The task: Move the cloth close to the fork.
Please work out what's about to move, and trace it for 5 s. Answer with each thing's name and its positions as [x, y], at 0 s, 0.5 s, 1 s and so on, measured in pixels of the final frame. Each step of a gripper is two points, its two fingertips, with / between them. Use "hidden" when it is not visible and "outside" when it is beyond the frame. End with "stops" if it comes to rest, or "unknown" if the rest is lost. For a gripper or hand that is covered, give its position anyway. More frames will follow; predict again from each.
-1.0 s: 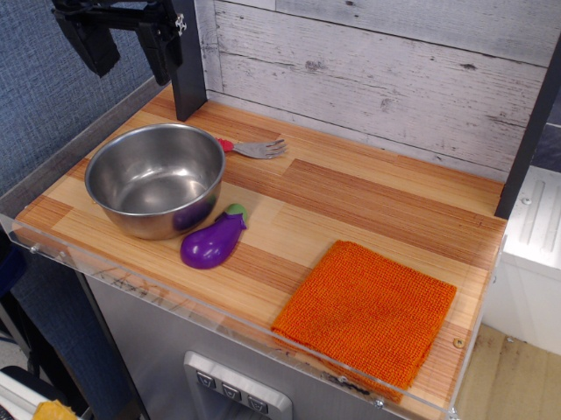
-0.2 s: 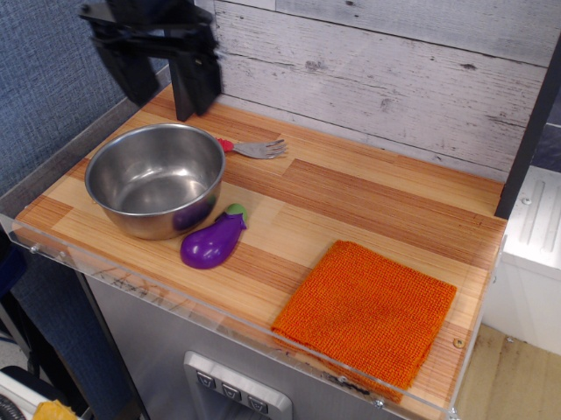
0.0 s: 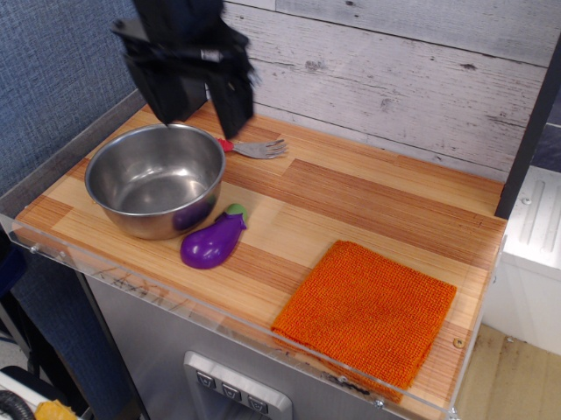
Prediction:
orange cloth: [366, 314] [366, 314] [366, 314] [366, 314] [371, 311] [381, 298] [386, 261] [384, 215] [361, 180] [316, 163] [313, 164]
fork with red handle: [241, 148] [241, 148] [241, 148] [241, 148] [241, 148] [241, 148] [241, 148] [241, 148] [241, 148] [229, 145] [226, 146]
black robot gripper: [172, 123]/[233, 137] [245, 213]/[303, 249] [276, 267]/[329, 317] [296, 288]/[347, 338] [314, 299]/[364, 347] [327, 289]/[375, 334] [335, 255]/[382, 293] [337, 213]/[384, 244] [316, 181]/[363, 206] [273, 160]/[318, 179] [271, 136]/[320, 153]

